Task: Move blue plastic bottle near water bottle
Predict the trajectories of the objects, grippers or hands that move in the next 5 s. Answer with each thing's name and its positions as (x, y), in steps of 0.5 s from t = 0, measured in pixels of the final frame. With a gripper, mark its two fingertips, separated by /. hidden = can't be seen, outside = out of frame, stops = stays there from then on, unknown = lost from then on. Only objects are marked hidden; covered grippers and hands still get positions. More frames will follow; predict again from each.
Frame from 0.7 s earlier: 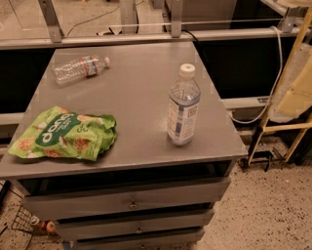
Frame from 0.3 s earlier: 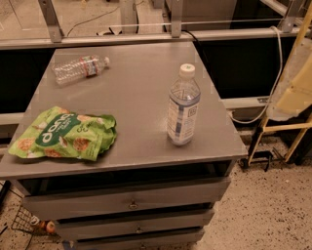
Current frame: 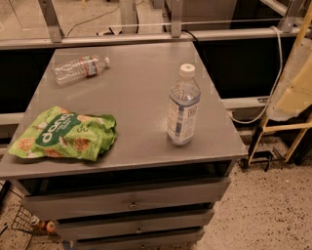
blue-labelled plastic bottle with white cap: (183, 107) (183, 107) (183, 107) (183, 107) (183, 107) (183, 107) (183, 107) (184, 104) (189, 95) (192, 85) (189, 81)
robot gripper: (272, 115)/(285, 0) (261, 123)/(277, 11) (241, 132)/(264, 40) (216, 141)/(247, 78) (195, 135)/(234, 84) (179, 130)/(219, 78) (168, 125)/(209, 74) (170, 110)/(197, 79) (176, 98)/(197, 73) (180, 89)/(200, 64) (176, 83)/(197, 59)

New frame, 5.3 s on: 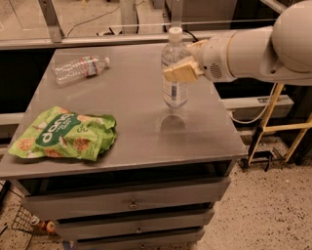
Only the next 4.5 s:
blue-labelled plastic bottle with white cap: (175, 70) (146, 63) (124, 60) (119, 56) (113, 52) (110, 49) stops
robot gripper: (164, 73)/(184, 49) (136, 66)/(153, 44) (114, 62)/(128, 41) (108, 56)/(122, 37) (103, 51)/(117, 33) (99, 48)/(113, 30) (99, 48)/(113, 30) (99, 51)/(115, 30) (99, 60)/(120, 27) (120, 54)/(148, 15)

